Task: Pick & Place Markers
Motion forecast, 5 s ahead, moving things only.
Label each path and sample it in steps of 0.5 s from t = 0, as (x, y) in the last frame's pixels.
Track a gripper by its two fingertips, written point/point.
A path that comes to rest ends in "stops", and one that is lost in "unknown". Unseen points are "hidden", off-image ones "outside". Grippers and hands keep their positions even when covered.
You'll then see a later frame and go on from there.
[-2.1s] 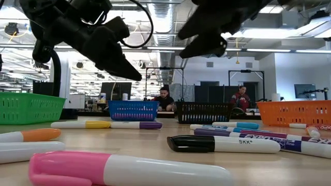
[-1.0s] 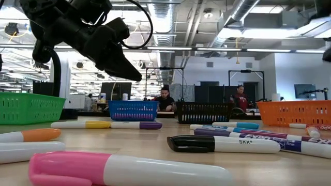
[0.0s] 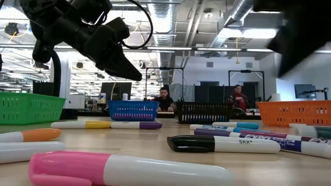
dark green marker: (329, 133) (320, 131) (321, 130) (288, 113) (245, 96) (211, 86) hidden hidden hidden hidden hidden
orange-capped white marker: (310, 131) (301, 130) (297, 129) stops
robot's right gripper: (278, 80)/(277, 80) (303, 86)/(294, 90) outside/(316, 136) (319, 144)/(312, 141) (220, 82)/(219, 80) (202, 100)/(201, 97) (200, 107)/(199, 103) (220, 67)/(219, 66) (248, 30)/(243, 39) (275, 108)/(268, 107) (284, 143)/(278, 139)

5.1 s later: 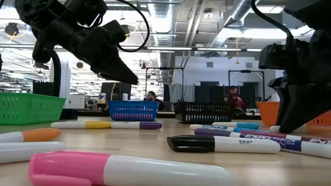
orange-capped white marker: (296, 129) (271, 116) (266, 126) (265, 126) (262, 126) (248, 125) (224, 100) (193, 64) (167, 49) (142, 40) (141, 40)
blue-capped white marker: (236, 126) (236, 126) (233, 125) (233, 125) (233, 125) (231, 125) (226, 125) stops
red marker: (318, 127) (318, 127) (318, 127) (318, 127) (318, 127) (315, 128) (318, 132) (314, 137) (312, 139) stops
robot's left gripper: (137, 83)/(136, 80) (137, 82)/(137, 79) (137, 82)/(137, 79) (137, 82)/(137, 79) (138, 81)/(137, 79) (139, 80)/(138, 77) (143, 69)/(141, 65) (147, 52)/(144, 46) (149, 39)/(145, 29) (148, 40)/(145, 32) (147, 36)/(146, 34)
robot's right gripper: (284, 142)/(280, 139) (251, 111)/(250, 111) (241, 108)/(241, 108) (268, 123)/(267, 120) (269, 130)/(267, 126) (266, 134)/(265, 132) (230, 106)/(229, 106) (196, 72)/(196, 73) (152, 54)/(153, 55) (144, 42)/(145, 44) (142, 40)/(144, 42)

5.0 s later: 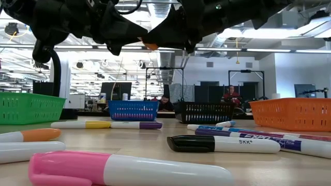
orange-capped white marker: (141, 40) (141, 40) (139, 44) (137, 49) hidden hidden hidden hidden hidden hidden hidden
purple-capped white marker: (133, 125) (133, 125) (133, 125) (133, 125) (133, 125) (133, 125) (133, 125) (133, 125) (133, 125) (125, 116) (116, 107)
red marker: (310, 138) (315, 138) (320, 137) (324, 136) (326, 134) (326, 133) stops
robot's left gripper: (147, 36)/(146, 34) (147, 39)/(146, 37) (147, 39)/(146, 37) (147, 40)/(146, 38) (114, 53)/(114, 52) (47, 77)/(47, 75) (26, 108)/(26, 107) (27, 114)/(26, 116) (61, 88)/(63, 85) (95, 64)/(95, 59) (98, 96)/(94, 93)
robot's right gripper: (142, 40)/(144, 42) (150, 59)/(153, 61) (156, 71)/(162, 76) (159, 74)/(163, 80) (161, 73)/(164, 79) (160, 73)/(164, 79) (159, 90)/(162, 95) (148, 102)/(151, 104) (146, 134)/(147, 132) (139, 127)/(139, 127) (121, 106)/(122, 106)

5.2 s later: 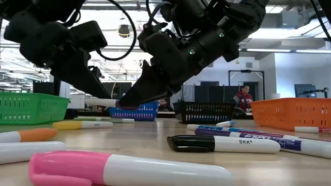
purple-capped white marker: (112, 103) (109, 97) (107, 99) (80, 84) (46, 85) hidden hidden hidden hidden hidden hidden
yellow-capped white marker: (83, 125) (83, 125) (83, 125) (83, 125) (83, 125) (83, 125) (83, 125) (83, 125) (83, 125) (85, 125) (88, 114)
green plastic basket: (28, 108) (28, 108) (28, 108) (28, 108) (28, 108) (28, 108) (28, 108) (28, 108) (29, 108) (32, 107) (40, 107)
robot's left gripper: (109, 99)/(103, 96) (108, 102)/(103, 99) (107, 101)/(106, 100) (79, 89)/(78, 88) (41, 86)/(40, 85) (24, 106)/(24, 105) (41, 102)/(41, 101) (61, 77)/(61, 73) (74, 85)/(71, 81) (80, 124)/(75, 125) (80, 126)/(79, 126)
robot's right gripper: (120, 105)/(122, 106) (118, 100)/(119, 101) (118, 101)/(122, 103) (128, 116)/(136, 117) (127, 116)/(135, 117) (125, 114)/(133, 116) (112, 103)/(119, 103) (113, 102)/(118, 102) (114, 103)/(118, 103) (136, 87)/(138, 90) (143, 82)/(145, 87)

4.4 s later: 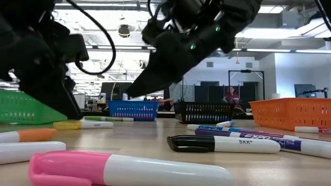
yellow-capped white marker: (83, 125) (88, 125) (87, 86) hidden hidden hidden hidden hidden hidden hidden hidden
green plastic basket: (29, 107) (40, 106) (39, 108) (37, 108) (36, 108) (34, 108) stops
robot's left gripper: (80, 118)/(76, 118) (80, 126)/(77, 127) (88, 90)/(88, 89) (46, 81)/(46, 81) (28, 94)/(28, 94) outside outside outside outside outside outside
robot's right gripper: (127, 95)/(130, 97) (144, 82)/(144, 86) (144, 83)/(145, 87) (149, 88)/(150, 93) (150, 85)/(150, 91) (146, 82)/(147, 88) stops

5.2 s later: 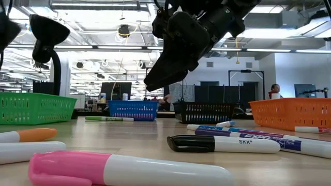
robot's left gripper: outside (64, 60)/(65, 58) (52, 97)/(55, 96) (64, 91)/(68, 89) (85, 45)/(84, 37) (43, 91)/(36, 78) (48, 108)/(43, 95) (65, 90)/(64, 75) (39, 79)/(38, 67) (32, 112)/(31, 105) (32, 140)/(32, 135)
robot's right gripper: (145, 84)/(147, 90) (145, 84)/(147, 90) (145, 83)/(147, 90) (144, 82)/(145, 88) (139, 72)/(139, 80) (169, 84)/(162, 92) (242, 29)/(224, 54) (244, 11)/(219, 30) (216, 30)/(204, 43) (214, 32)/(203, 45) (218, 28)/(205, 43)

